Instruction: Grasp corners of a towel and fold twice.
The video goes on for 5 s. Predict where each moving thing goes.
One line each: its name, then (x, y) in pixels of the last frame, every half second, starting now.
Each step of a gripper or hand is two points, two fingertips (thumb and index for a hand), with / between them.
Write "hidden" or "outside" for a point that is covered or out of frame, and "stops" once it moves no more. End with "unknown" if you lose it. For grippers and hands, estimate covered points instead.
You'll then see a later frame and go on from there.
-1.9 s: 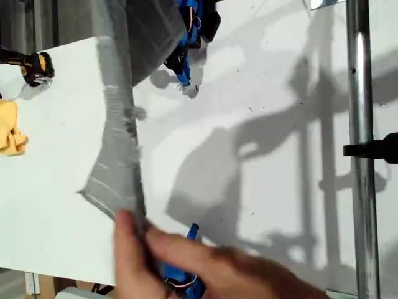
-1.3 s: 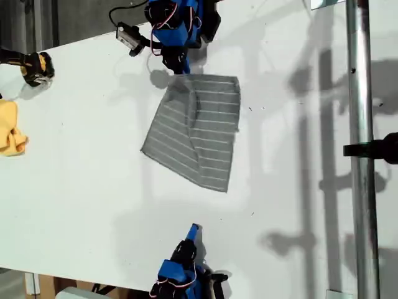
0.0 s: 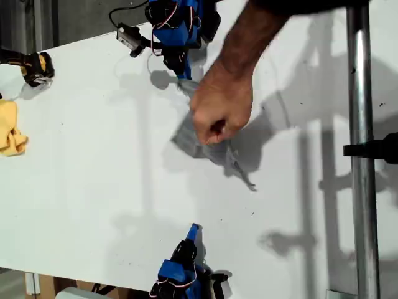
gray striped towel: (208, 132) (245, 165) (151, 169) (202, 166) (212, 166) stops
hand on the left: outside (194, 294)/(179, 282) (213, 245)/(189, 238) outside outside outside outside outside outside outside outside
hand on the right: (210, 140)/(203, 140) (104, 22)/(88, 51) (165, 65)/(159, 82) outside outside outside outside outside outside outside outside
robot's left gripper: (197, 226)/(195, 228) (197, 226)/(195, 228) (197, 226)/(195, 228) (197, 226)/(195, 228) (197, 226)/(195, 228) (194, 225)/(193, 228) (190, 224)/(191, 229) (186, 222)/(186, 222) stops
robot's right gripper: (188, 77)/(187, 80) (188, 77)/(186, 80) (188, 77)/(186, 80) (188, 77)/(186, 80) (188, 77)/(186, 80) (165, 67)/(162, 69) (154, 46)/(150, 47) (164, 90)/(164, 90) (189, 110)/(189, 110) (218, 92)/(218, 92) (221, 101)/(221, 101)

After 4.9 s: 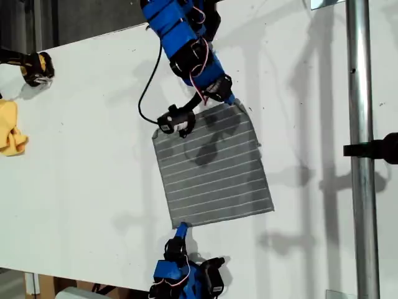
robot's left gripper: (186, 221)/(186, 221) (186, 221)/(186, 221) (186, 221)/(186, 221) (186, 221)/(186, 221) (186, 221)/(186, 221) (187, 221)/(187, 221) (197, 212)/(197, 213) (226, 207)/(226, 208) (240, 215)/(228, 221) (244, 211)/(233, 220) (257, 209)/(247, 219)
robot's right gripper: (224, 101)/(224, 101) (213, 99)/(226, 108) (221, 105)/(234, 115) (222, 104)/(233, 113) (226, 109)/(229, 112) (226, 111)/(226, 111) stops

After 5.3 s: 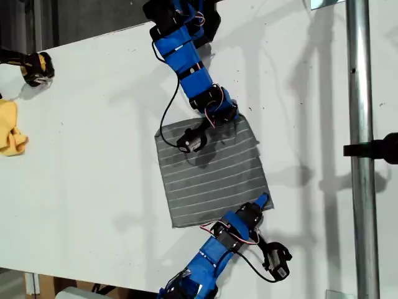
gray striped towel: (212, 168) (213, 168) (215, 168) (214, 168) (212, 169) (211, 171) (214, 171) (216, 171) (203, 170) (188, 170) (176, 170)
robot's left gripper: (261, 205)/(252, 215) (263, 202)/(256, 212) (263, 202)/(259, 210) (256, 210)/(250, 223) (254, 213)/(252, 217) (256, 211)/(255, 211) (255, 212)/(254, 212) (258, 214)/(258, 214) (218, 215)/(218, 216) (187, 221)/(187, 222) (174, 216)/(174, 216)
robot's right gripper: (224, 113)/(224, 113) (224, 113)/(224, 113) (224, 112)/(224, 112) (223, 112)/(223, 112) (223, 113)/(223, 113) (222, 114)/(223, 114) (225, 113)/(225, 113) (232, 112)/(232, 112) (192, 122)/(192, 122) (161, 127)/(162, 128) (147, 131)/(147, 131)

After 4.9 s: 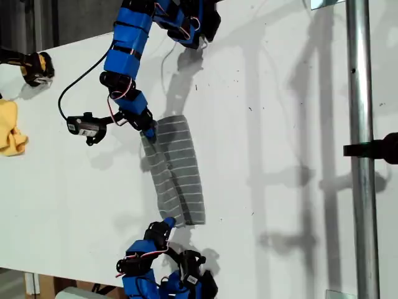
gray striped towel: (175, 170) (180, 168) (185, 165) (189, 163) (189, 163) (189, 163) (189, 163) (190, 164) (190, 163) (188, 159) (186, 155)
robot's left gripper: (174, 216)/(174, 216) (188, 216)/(188, 217) (197, 217)/(197, 218) (197, 216)/(194, 224) (196, 232)/(195, 237) (200, 223)/(200, 226) (202, 222)/(202, 225) (203, 224)/(203, 228) stops
robot's right gripper: (145, 132)/(145, 132) (171, 123)/(171, 123) (186, 123)/(186, 123) (180, 109)/(189, 120) (169, 83)/(174, 100) (173, 78)/(172, 96) (169, 100)/(168, 117) (173, 117)/(175, 133) (175, 114)/(175, 114) (178, 77)/(178, 77) (169, 133)/(169, 133)

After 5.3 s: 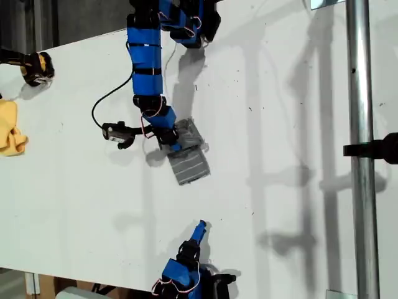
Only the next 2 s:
robot's right gripper: (174, 146)/(174, 146) (180, 158)/(181, 163) (162, 164)/(167, 180) (175, 93)/(175, 93) (190, 82)/(188, 88)

